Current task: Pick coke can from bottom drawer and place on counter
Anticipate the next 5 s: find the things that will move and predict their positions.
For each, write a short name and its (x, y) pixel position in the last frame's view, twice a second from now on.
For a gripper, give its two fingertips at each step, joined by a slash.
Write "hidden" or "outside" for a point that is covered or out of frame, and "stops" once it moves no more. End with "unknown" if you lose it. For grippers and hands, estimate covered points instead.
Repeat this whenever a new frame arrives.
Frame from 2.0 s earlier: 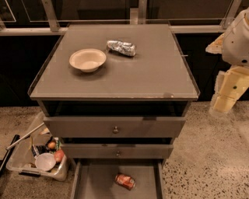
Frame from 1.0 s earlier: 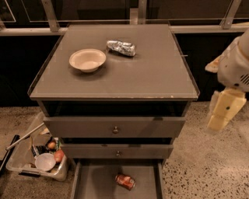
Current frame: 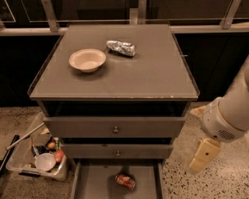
robot gripper: (190, 112)/(190, 172) (182, 119)/(181, 178) (178, 122)/(177, 179) (172, 128)/(171, 181) (167, 134)/(164, 183) (163, 137)/(160, 185) (162, 140)/(157, 186) (160, 146)/(154, 190) (159, 153)/(151, 196) (157, 158)/(149, 197) (156, 159)/(147, 197)

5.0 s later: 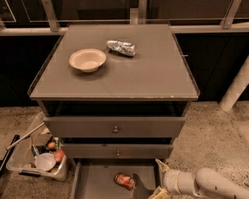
robot gripper: (156, 159)/(147, 197) (149, 161)/(140, 197) (143, 163)/(135, 197) (138, 166)/(131, 197) (135, 167)/(127, 197) (133, 166)/(125, 197) (132, 164)/(123, 197) (132, 164)/(124, 197) (131, 167)/(123, 196) (130, 170)/(123, 193) (128, 174)/(124, 186)

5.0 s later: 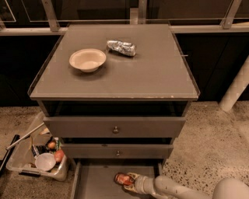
red coke can: (125, 180) (125, 181) (126, 180) (129, 180) (132, 180) (137, 178) (147, 173) (153, 166) (154, 164) (158, 164) (160, 163)
robot gripper: (128, 174)/(124, 186) (127, 174)/(124, 187) (128, 174)/(124, 187) (132, 174)/(128, 187) (135, 174)/(131, 188) (141, 172)/(137, 186) (149, 166)/(146, 180) (155, 159)/(153, 174) (156, 156)/(154, 173) (160, 155)/(157, 172) (161, 154)/(160, 172)

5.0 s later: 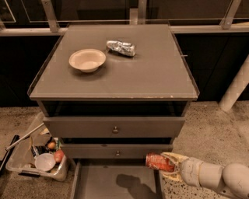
red coke can: (160, 163) (161, 163) (161, 163) (162, 162) (162, 161) (161, 145) (166, 120) (172, 93) (172, 77) (169, 67) (166, 57)
robot gripper: (161, 154)/(160, 172) (161, 153)/(160, 172) (161, 152)/(161, 172) (161, 151)/(161, 172) (161, 150)/(162, 172) (160, 132)/(162, 159) (165, 106)/(168, 134) (170, 78)/(172, 107) (170, 63)/(171, 91) (168, 54)/(167, 80) (167, 45)/(163, 69)

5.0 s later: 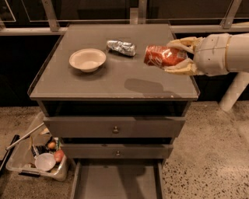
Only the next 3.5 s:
red coke can: (166, 57) (158, 60) (151, 63) (147, 66) (151, 68) (150, 68) (150, 68) (152, 72)
robot gripper: (167, 45)/(163, 69) (160, 48)/(157, 70) (153, 52)/(150, 71) (150, 55)/(147, 72) (154, 58)/(149, 73) (153, 58)/(149, 73) (153, 58)/(148, 73) (154, 61)/(149, 80)

